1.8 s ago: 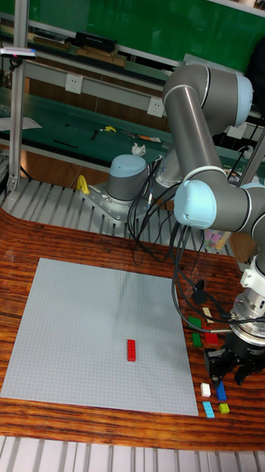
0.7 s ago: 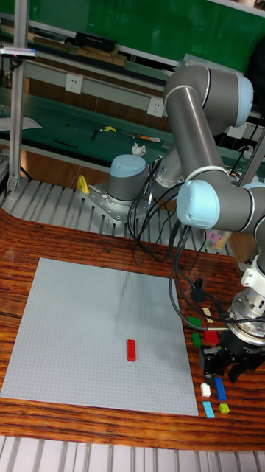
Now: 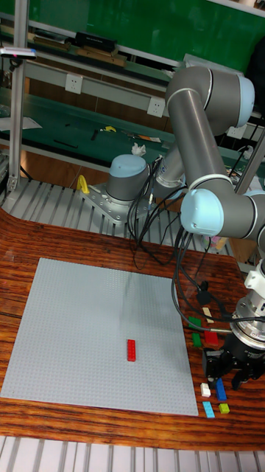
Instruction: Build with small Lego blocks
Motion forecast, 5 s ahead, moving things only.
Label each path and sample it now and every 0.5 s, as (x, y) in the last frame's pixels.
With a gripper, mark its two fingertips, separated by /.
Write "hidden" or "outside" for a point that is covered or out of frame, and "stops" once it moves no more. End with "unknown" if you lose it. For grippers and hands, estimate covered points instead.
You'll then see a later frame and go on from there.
blue Lego brick: (220, 389) (220, 389) (220, 389) (220, 389) (220, 389) (220, 389) (220, 389) (222, 388) (225, 384) (228, 381) (230, 380)
black two-finger gripper: (212, 388)/(235, 388) (215, 388)/(236, 388) (218, 389)/(237, 389) (220, 389)/(238, 388) (222, 390)/(240, 388) (223, 390)/(239, 388) (218, 390)/(233, 389) (217, 389)/(231, 389) (221, 386)/(233, 386) (225, 383)/(235, 383) (226, 383)/(236, 382)

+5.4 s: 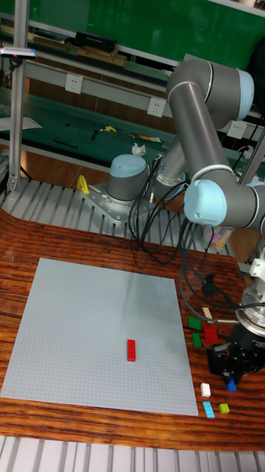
blue Lego brick: (230, 380) (212, 373) (193, 365) (173, 355) (159, 348) (145, 342) (137, 338) (136, 336) (135, 334) (138, 332) (140, 330)
black two-finger gripper: (226, 383)/(236, 382) (208, 375)/(217, 375) (189, 367)/(198, 367) (169, 357)/(179, 358) (154, 350)/(164, 351) (141, 344)/(151, 345) (132, 340)/(143, 341) (131, 338)/(141, 339) (130, 336)/(140, 337) (133, 334)/(143, 335) (135, 333)/(146, 333)

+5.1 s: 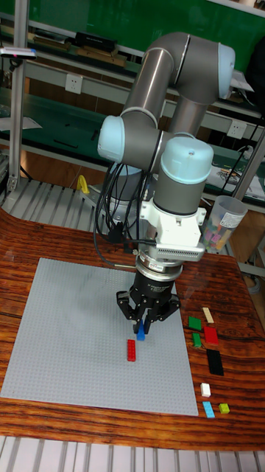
blue Lego brick: (141, 330) (140, 336) (140, 341) (139, 343) (138, 343) (136, 344) (134, 345) stops
black two-finger gripper: (136, 332)/(146, 333) (135, 338)/(146, 339) (135, 344)/(145, 344) (134, 345)/(145, 346) (133, 346)/(143, 346) (131, 346)/(142, 347) (130, 347)/(140, 348) stops

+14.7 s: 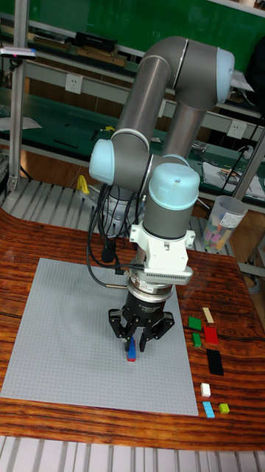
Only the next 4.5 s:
black two-finger gripper: (127, 350)/(142, 351) (126, 347)/(137, 348) (125, 344)/(132, 344) (124, 341)/(128, 341) (119, 342)/(122, 342) (116, 342)/(120, 343) (116, 342)/(119, 342) (116, 342)/(120, 342) (119, 343)/(122, 344) (121, 344)/(125, 345)

